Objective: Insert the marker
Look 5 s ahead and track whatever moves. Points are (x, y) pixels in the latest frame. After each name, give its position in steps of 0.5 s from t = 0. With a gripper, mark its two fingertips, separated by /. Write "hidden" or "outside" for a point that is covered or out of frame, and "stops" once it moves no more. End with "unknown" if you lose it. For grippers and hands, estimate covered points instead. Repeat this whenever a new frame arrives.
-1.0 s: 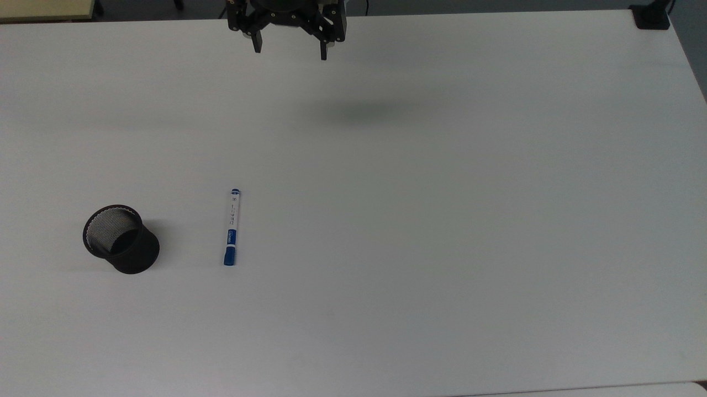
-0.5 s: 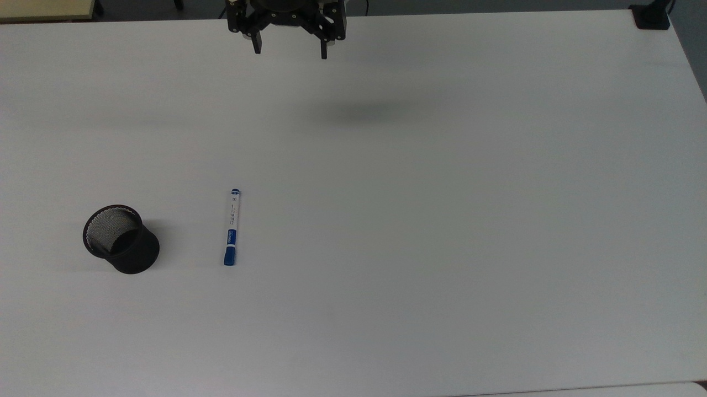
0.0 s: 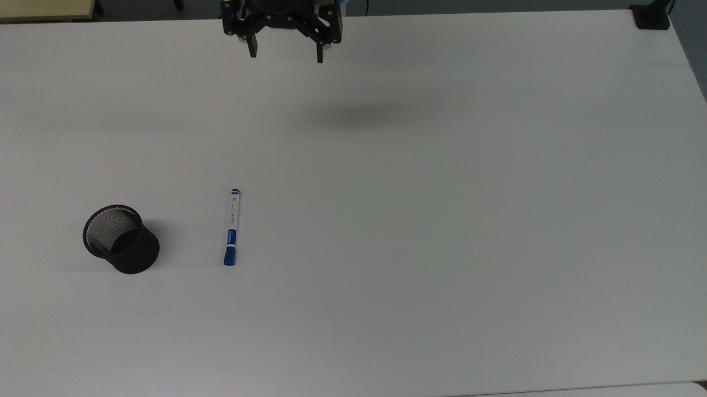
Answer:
blue and white marker: (232, 227) (232, 227) (232, 227) (232, 227) (231, 227) (228, 227) (221, 234) (166, 236) (96, 227) (68, 220) (80, 227)
gripper: (256, 52)/(317, 57) (214, 93)/(273, 102) (179, 168)/(234, 179) (185, 219)/(234, 228) (202, 241)/(233, 246) (218, 247)/(232, 249) (214, 253)/(223, 254) (161, 255)/(171, 257) (65, 240)/(76, 244) (42, 234)/(52, 238) (60, 242)/(69, 246)

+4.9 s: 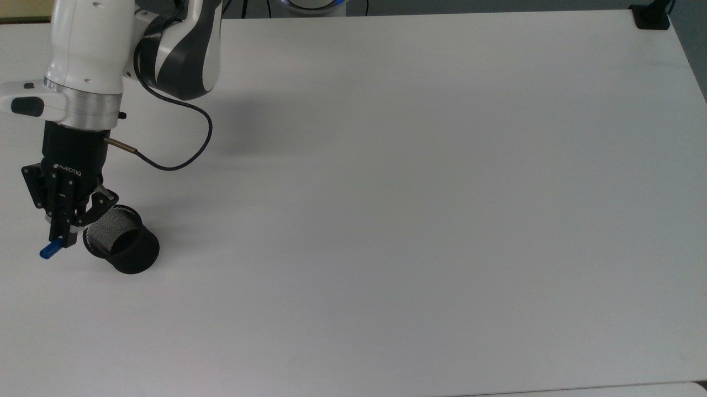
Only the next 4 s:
blue and white marker: (78, 226) (87, 231) (93, 236) (94, 238) (100, 241) (109, 242) (116, 242) stops
gripper: (57, 240)/(66, 244) (66, 246)/(75, 250) (73, 250)/(83, 254) (69, 252)/(79, 255) (83, 258)/(92, 262) (82, 259)/(107, 268) (58, 242)/(116, 262) (109, 229)/(169, 246) (224, 149)/(286, 159)

